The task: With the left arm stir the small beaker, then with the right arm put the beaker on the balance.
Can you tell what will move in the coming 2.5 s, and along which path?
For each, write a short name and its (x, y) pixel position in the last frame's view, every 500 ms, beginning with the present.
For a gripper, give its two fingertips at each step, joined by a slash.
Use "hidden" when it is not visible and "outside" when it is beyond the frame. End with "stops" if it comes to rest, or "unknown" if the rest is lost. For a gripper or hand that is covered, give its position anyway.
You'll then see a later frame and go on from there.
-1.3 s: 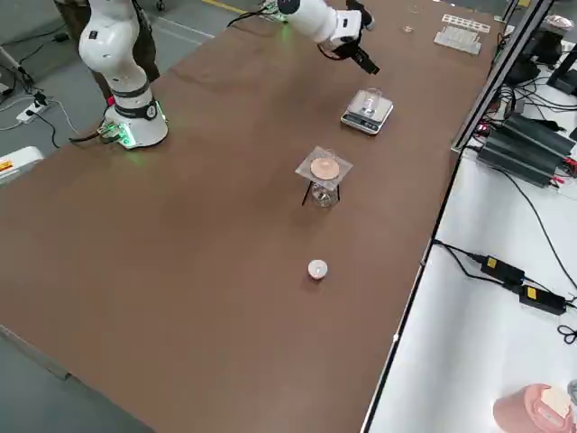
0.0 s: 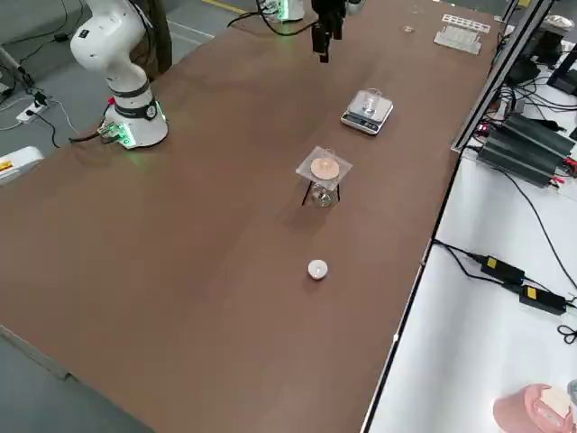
robot's right gripper: (327, 60)/(338, 39) (304, 55)/(320, 35) (285, 48)/(306, 29) (270, 39)/(294, 21) (269, 36)/(293, 19) (277, 61)/(299, 43)

